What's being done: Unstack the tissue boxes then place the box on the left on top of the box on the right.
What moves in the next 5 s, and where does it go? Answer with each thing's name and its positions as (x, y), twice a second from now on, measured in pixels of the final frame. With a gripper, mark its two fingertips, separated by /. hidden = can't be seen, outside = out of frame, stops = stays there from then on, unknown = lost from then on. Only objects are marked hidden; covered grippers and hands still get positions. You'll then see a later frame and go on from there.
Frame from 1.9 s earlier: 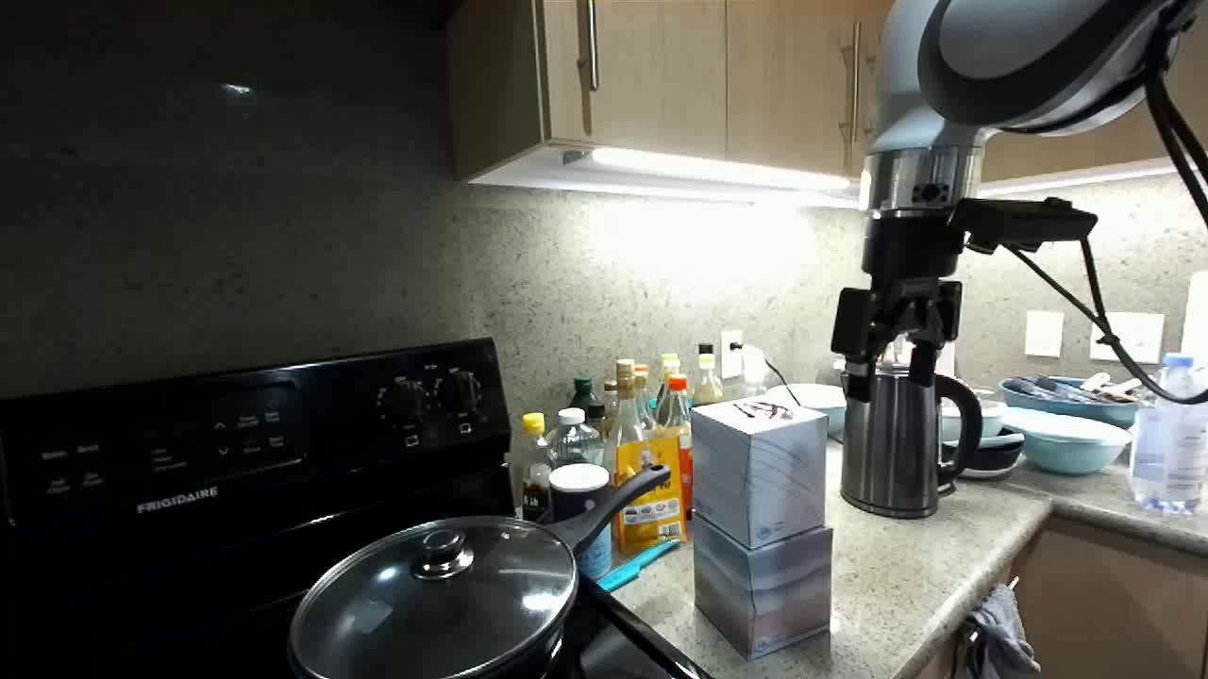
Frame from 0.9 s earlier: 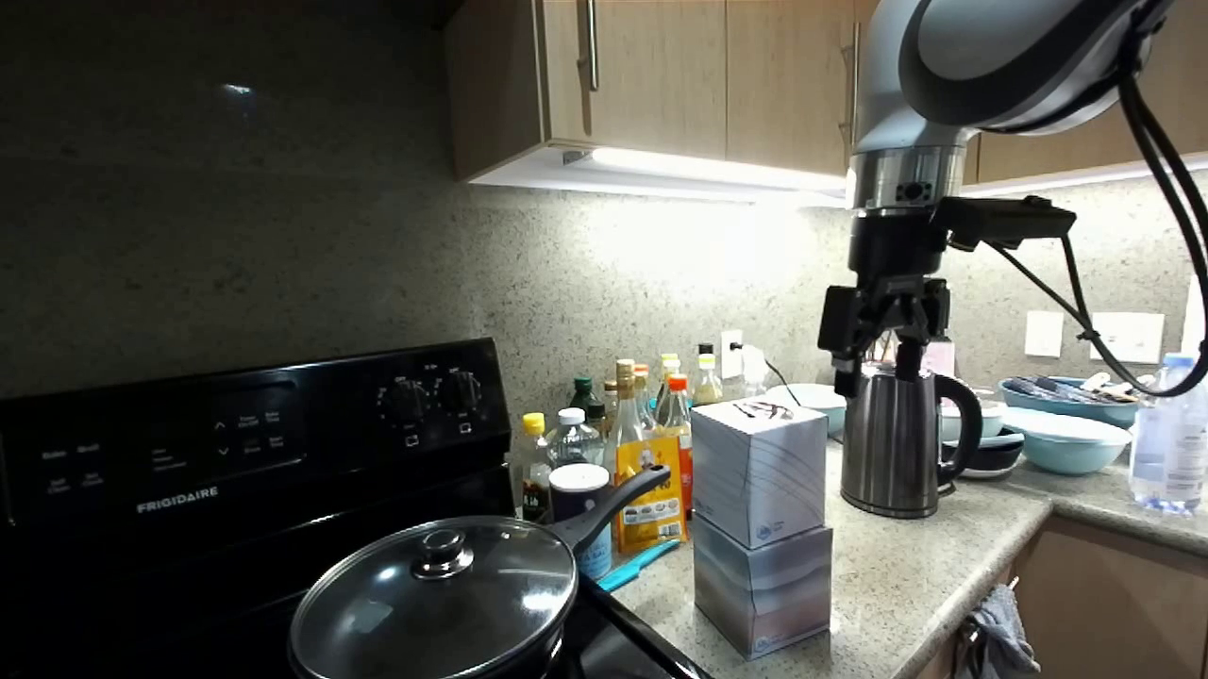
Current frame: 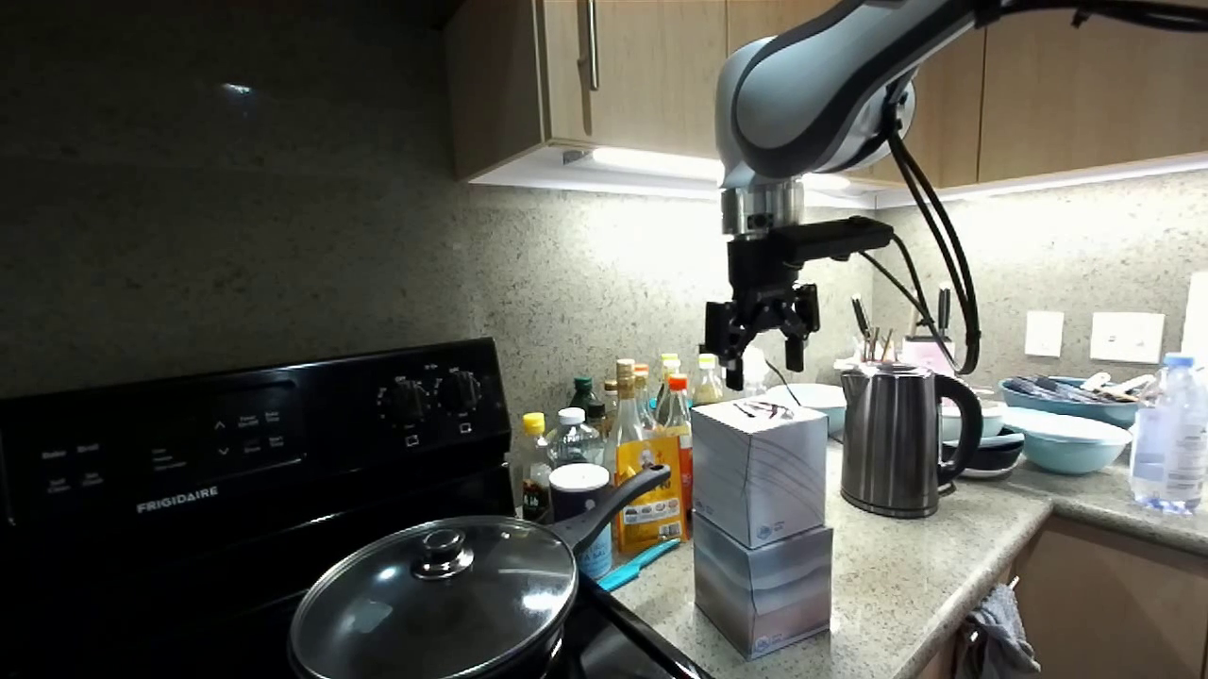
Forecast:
white tissue box with thin lines: (759, 470) (759, 470) (760, 471) (764, 465) (786, 449) (839, 441) (873, 441) (872, 463) (864, 488) (859, 505) (865, 513)
gripper: (793, 372)/(737, 390) (807, 383)/(750, 399) (809, 414)/(764, 423) (793, 420)/(776, 423) (819, 397)/(811, 398) (900, 392)/(892, 393) (903, 393)/(895, 394) (899, 420)/(893, 421) (886, 448)/(881, 450) (874, 459)/(867, 462) (881, 448)/(852, 458)

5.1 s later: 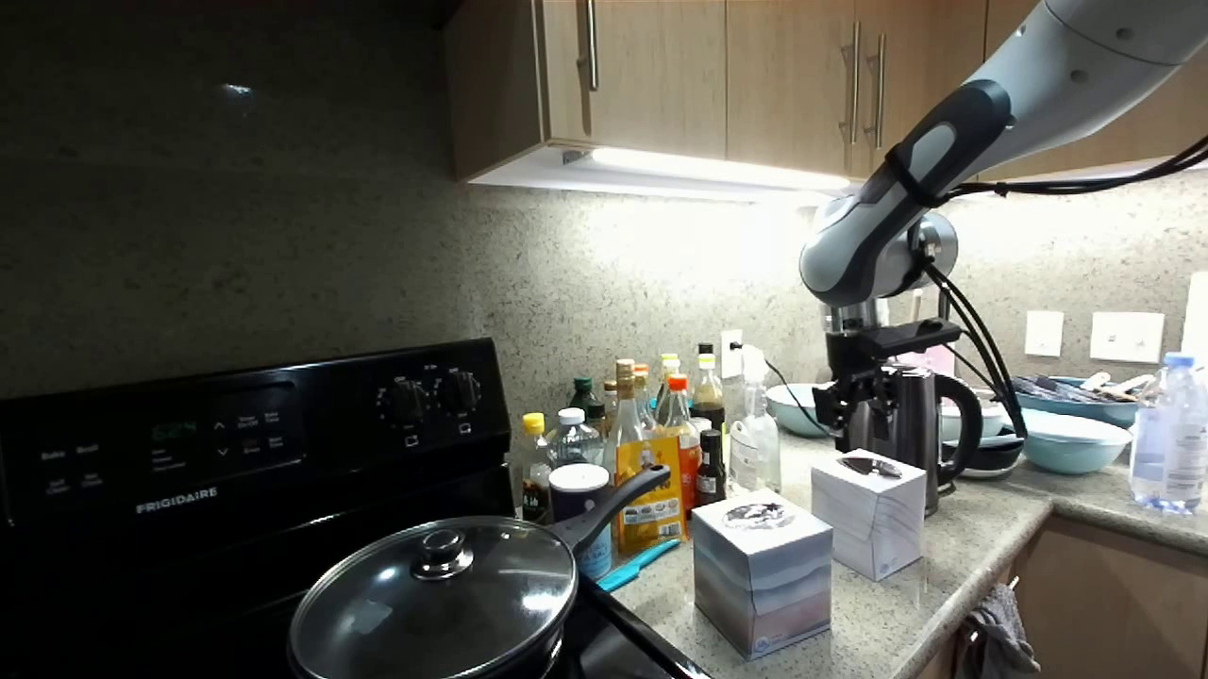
gripper: (883, 443)/(847, 454) (882, 408)/(830, 421) (862, 354)/(807, 372) (864, 367)/(808, 384) (846, 434)/(788, 449) (847, 445)/(789, 462) (851, 494)/(796, 518) (843, 521)/(807, 542) (833, 508)/(799, 526) (828, 480)/(776, 502) (834, 499)/(783, 523)

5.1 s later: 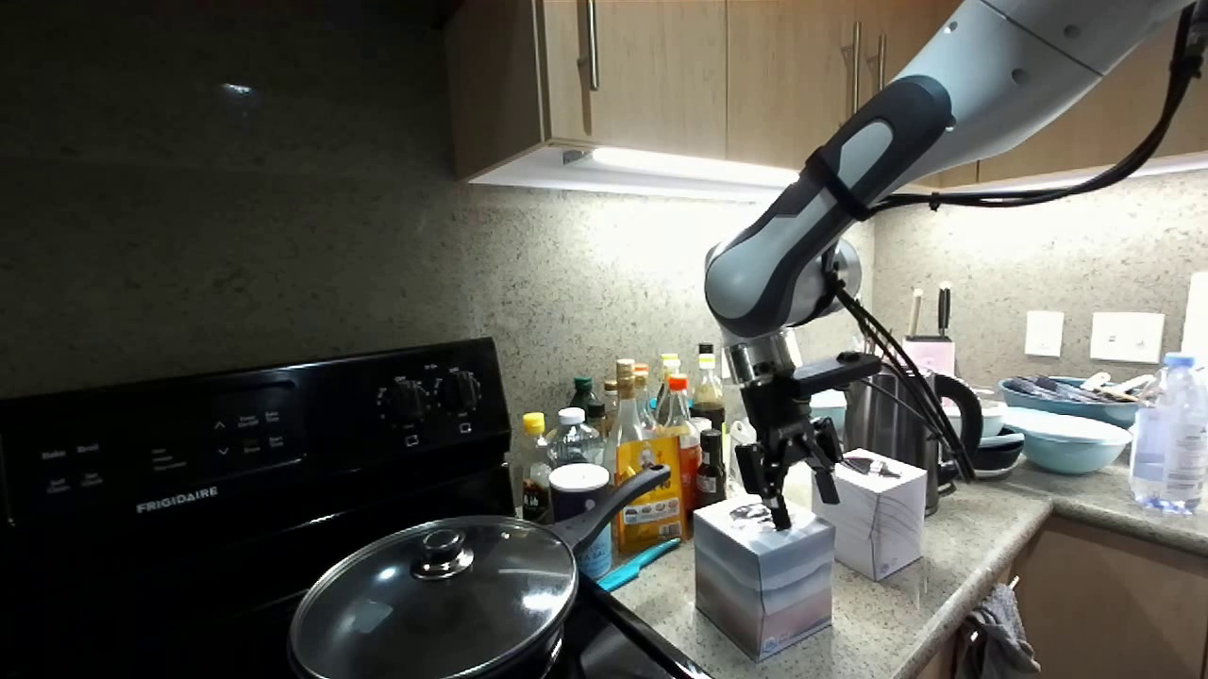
tissue box with pastel waves: (762, 573) (766, 573) (761, 573) (762, 573) (762, 573) (762, 573) (762, 573) (757, 569) (776, 497) (818, 456) (866, 431)
gripper: (833, 505)/(786, 529) (818, 515)/(795, 527) (809, 515)/(799, 521) (813, 496)/(789, 507) (821, 484)/(776, 506) (823, 496)/(777, 520) (808, 508)/(771, 528) (788, 513)/(773, 522) (804, 451)/(796, 455) (874, 386)/(866, 388) (910, 382)/(902, 384)

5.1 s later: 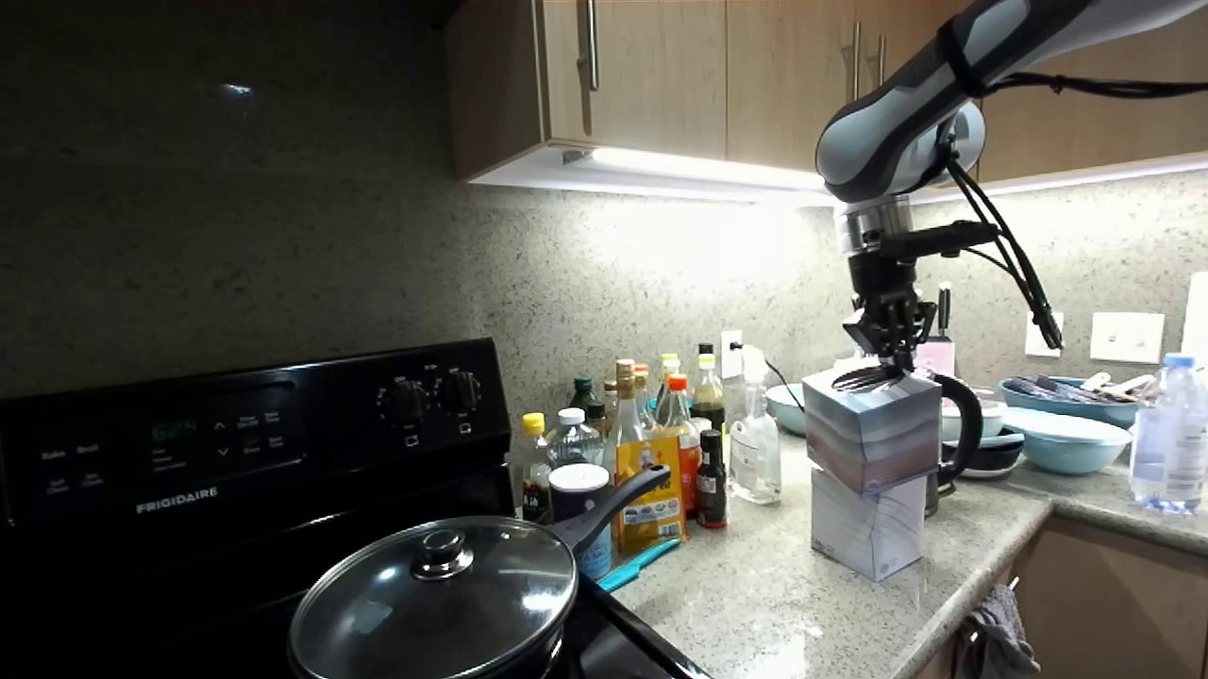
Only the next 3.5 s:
gripper: (909, 382)/(901, 384) (902, 381)/(894, 384) (902, 380)/(895, 382) (917, 389)/(911, 392) (913, 387)/(906, 392) (915, 376)/(891, 394) (914, 354)/(881, 380) (885, 320)/(843, 338)

